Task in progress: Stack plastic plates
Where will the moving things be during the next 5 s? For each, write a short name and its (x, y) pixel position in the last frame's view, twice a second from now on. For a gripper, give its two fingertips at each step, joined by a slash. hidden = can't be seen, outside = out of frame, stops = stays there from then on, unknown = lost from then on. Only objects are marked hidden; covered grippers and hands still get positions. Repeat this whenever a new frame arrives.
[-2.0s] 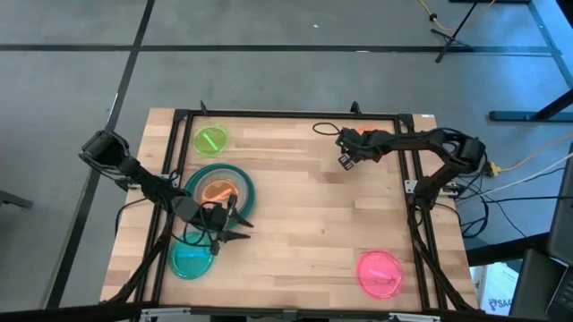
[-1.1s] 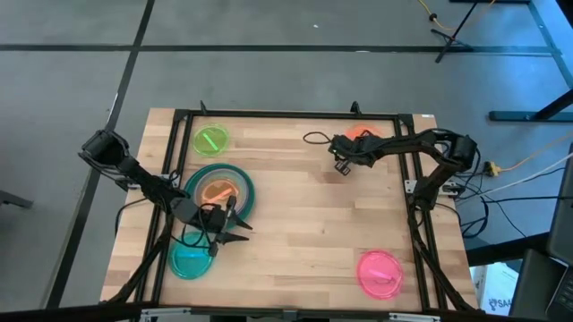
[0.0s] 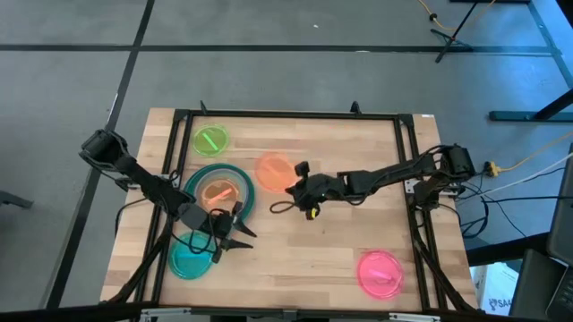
translucent orange plate: (275, 172) (253, 185) (223, 198) stops
translucent pink plate: (380, 274) (380, 274) (380, 274) (380, 274) (380, 274) (380, 274) (380, 274) (380, 274) (380, 275) (373, 274) (328, 251)
robot's left gripper: (256, 238)/(253, 247) (246, 230)/(242, 240) (239, 225)/(235, 235) (239, 225)/(236, 235) (239, 225)/(235, 236) (237, 231)/(233, 241) (237, 231)/(233, 241) (238, 230)/(234, 241) (238, 231)/(234, 241) (240, 226)/(237, 237) (245, 229)/(242, 240)
robot's right gripper: (287, 190)/(287, 190) (267, 202)/(267, 202) (237, 212)/(237, 212) (234, 209)/(234, 209) (236, 211)/(235, 203) (295, 240)/(293, 231) (352, 245)/(354, 236) (375, 255)/(377, 248) (377, 258)/(379, 251) (376, 253)/(376, 253) (337, 232)/(337, 232)

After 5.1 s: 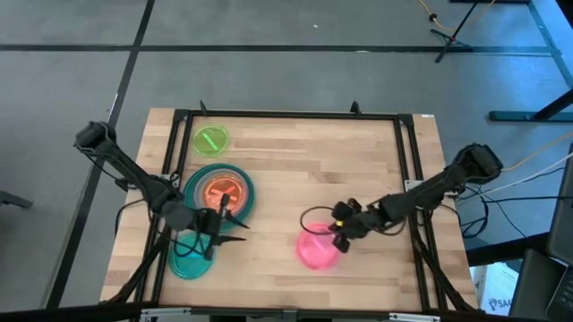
translucent orange plate: (224, 194) (224, 194) (224, 194) (223, 194) (225, 194) (230, 193) (231, 193) stops
translucent pink plate: (319, 246) (304, 232) (299, 232) (299, 232) (300, 234) (301, 237) (301, 238) (301, 238) (302, 239) (300, 241) (297, 246)
large teal plate: (218, 197) (218, 197) (218, 197) (218, 197) (220, 198) (225, 198) (226, 198) (227, 197) stops
gray plate: (220, 194) (220, 194) (220, 194) (220, 194) (222, 194) (226, 193) (228, 193) (229, 192) stops
robot's left gripper: (249, 229)/(246, 239) (261, 223)/(260, 232) (269, 217)/(268, 228) (274, 220)/(276, 228) (280, 212)/(284, 219) (282, 216)/(285, 224) (283, 220)/(287, 227) (280, 223)/(283, 230) (283, 223)/(286, 231) (285, 227)/(288, 235) (286, 228)/(286, 230)
robot's right gripper: (330, 228)/(330, 228) (315, 218)/(316, 217) (310, 218)/(314, 210) (310, 209)/(314, 199) (307, 206)/(311, 196) (308, 210)/(311, 199) stops

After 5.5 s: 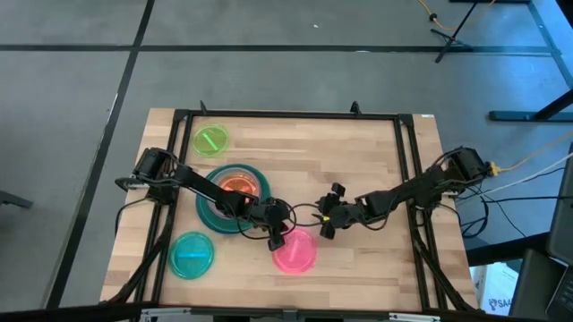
translucent pink plate: (294, 250) (281, 235) (236, 191) stops
translucent blue plate: (191, 255) (191, 255) (191, 255) (191, 255) (191, 255) (191, 255) (191, 255) (191, 256) (195, 260) (228, 248) (238, 191)
robot's left gripper: (288, 229)/(288, 229) (276, 213)/(276, 213) (231, 172)/(231, 172) (220, 172)/(220, 172) (219, 174)/(221, 180) (216, 211)/(217, 218) (192, 229)/(193, 235) (191, 234)/(192, 240) (194, 240)/(194, 240) (220, 227)/(220, 228) (228, 179)/(228, 179)

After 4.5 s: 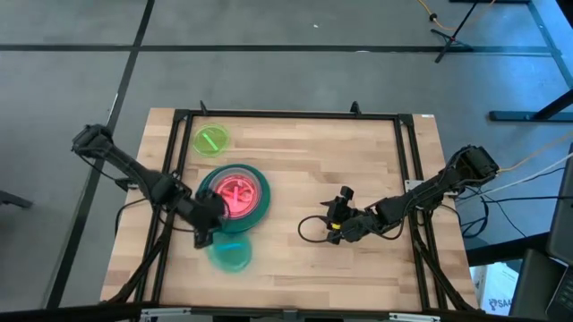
translucent blue plate: (228, 248) (238, 191) (227, 194) stops
small lime green plate: (210, 140) (210, 140) (210, 140) (210, 141) (209, 141) (209, 141) (218, 142) (232, 168) (232, 194) (229, 195) (227, 197)
robot's left gripper: (220, 227)/(220, 228) (228, 179)/(228, 179) (216, 176)/(217, 179) (227, 151)/(231, 157) (225, 142)/(230, 147) (226, 142)/(230, 146) (229, 146)/(229, 146) (238, 185)/(238, 186) (229, 216)/(229, 217) (226, 207)/(225, 213) (232, 181)/(232, 186)
robot's right gripper: (317, 215)/(321, 204) (317, 215)/(321, 204) (317, 215)/(321, 204) (316, 214)/(320, 204) (315, 214)/(319, 203) (315, 213)/(320, 202) (315, 214)/(320, 203) (315, 213)/(320, 202) (315, 213)/(319, 203) (313, 212)/(317, 201) (311, 186)/(312, 182)

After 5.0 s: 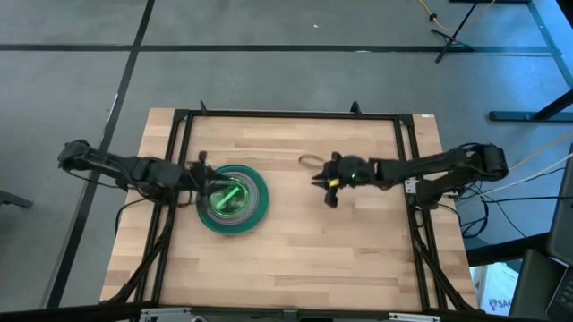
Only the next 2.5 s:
robot's left gripper: (232, 181)/(232, 186) (230, 178)/(230, 178) (227, 183)/(227, 183) (226, 180)/(226, 180) stops
robot's right gripper: (311, 186)/(312, 182) (338, 178)/(338, 178) (353, 186)/(353, 186) stops

